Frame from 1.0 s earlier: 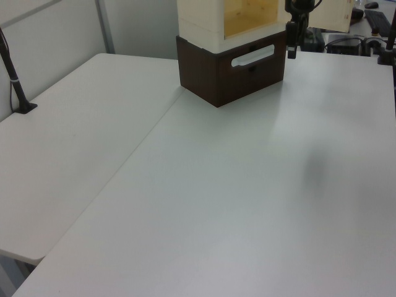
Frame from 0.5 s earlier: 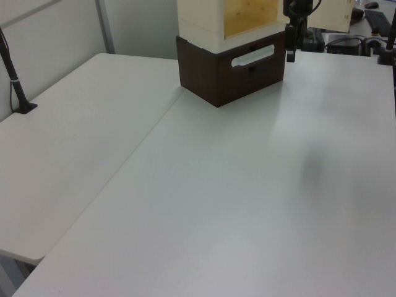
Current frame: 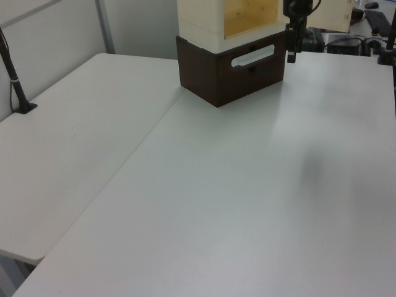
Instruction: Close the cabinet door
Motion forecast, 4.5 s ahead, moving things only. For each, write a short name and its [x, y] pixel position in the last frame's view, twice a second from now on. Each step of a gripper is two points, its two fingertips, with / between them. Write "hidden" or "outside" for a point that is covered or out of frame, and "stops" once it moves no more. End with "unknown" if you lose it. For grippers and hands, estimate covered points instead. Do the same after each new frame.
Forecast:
cream cabinet door with orange handle: [317, 14] [317, 14] [317, 14] [317, 14] [317, 14] [315, 15] [275, 15] [254, 15] stops
gripper: [297, 53]/[291, 64] [293, 54]/[293, 54] [298, 4]/[297, 4] outside outside outside outside [275, 20]/[274, 20] [273, 56]/[273, 56] [281, 61]/[280, 64]

